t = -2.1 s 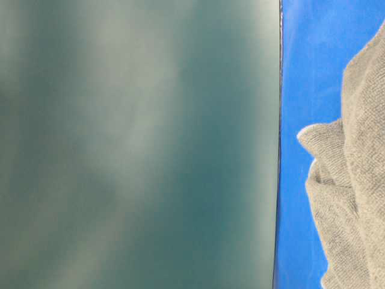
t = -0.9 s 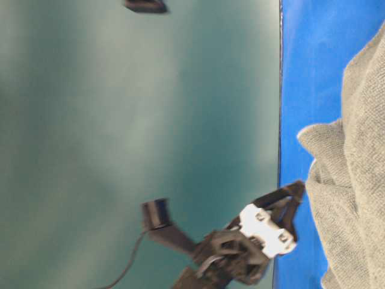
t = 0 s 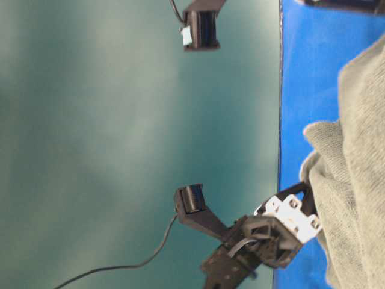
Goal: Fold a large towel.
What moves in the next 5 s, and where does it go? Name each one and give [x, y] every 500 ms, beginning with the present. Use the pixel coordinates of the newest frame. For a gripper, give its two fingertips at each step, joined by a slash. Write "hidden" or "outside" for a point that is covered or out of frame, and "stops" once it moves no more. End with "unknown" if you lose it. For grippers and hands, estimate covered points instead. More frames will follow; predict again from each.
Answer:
large grey-beige towel: [354, 176] [302, 143] [188, 147] [154, 149] [192, 145] [192, 144] [236, 146] [257, 146] [336, 159] [350, 145] [352, 144]
left gripper: [309, 182]/[314, 185] [150, 200]/[156, 203] outside outside outside outside outside [128, 278]/[131, 283] outside outside outside

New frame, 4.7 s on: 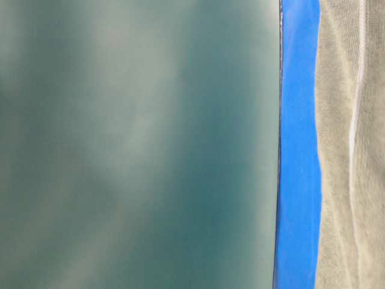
large grey-beige towel: [351, 144] [352, 144] [352, 144] [352, 144] [353, 144] [354, 148] [291, 148] [255, 148] [225, 157] [207, 93] [204, 29]
left gripper: outside outside outside outside [335, 285]/[339, 288] outside outside outside [78, 172]/[84, 179] outside outside
right gripper: outside outside outside outside outside outside outside [117, 11]/[122, 7] [126, 38]/[130, 34] [123, 82]/[128, 77] [116, 59]/[120, 55]

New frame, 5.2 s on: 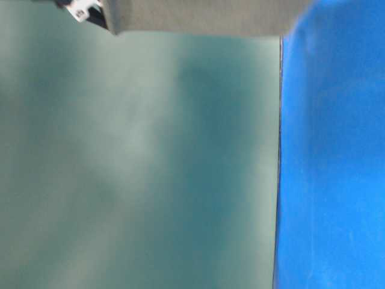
large grey-beige towel: [206, 16] [256, 25] [328, 105] [329, 107] [336, 109] [336, 111] [336, 114] [336, 114] [336, 114] [334, 114] [309, 110]
left gripper: outside outside [349, 138]/[359, 151] [378, 181]/[384, 194] outside outside [179, 187]/[182, 205] [223, 177]/[226, 190] [291, 161]/[294, 165] [285, 164]/[288, 169] [229, 164]/[232, 167]
right gripper: [115, 33]/[119, 30] outside [217, 140]/[222, 135] [227, 156]/[231, 151] [223, 139]/[227, 134] [216, 93]/[220, 89] [208, 48]/[212, 43] [238, 46]/[242, 42] [290, 71]/[294, 66] [286, 75]/[289, 71] [236, 65]/[239, 60]

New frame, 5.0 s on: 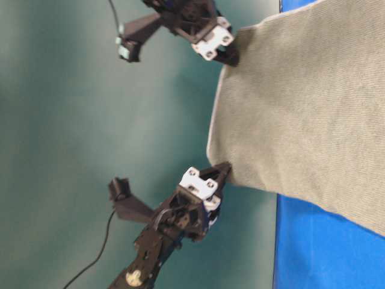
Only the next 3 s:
large grey-beige towel: [309, 110] [324, 113] [340, 117] [356, 120] stops
left gripper: [227, 163]/[231, 167] [278, 190]/[282, 195] [329, 216]/[333, 222] [380, 242]/[384, 250] outside outside outside
right gripper: [235, 66]/[238, 61] [281, 45]/[285, 41] [327, 24]/[331, 21] [374, 4]/[377, 1] outside outside outside

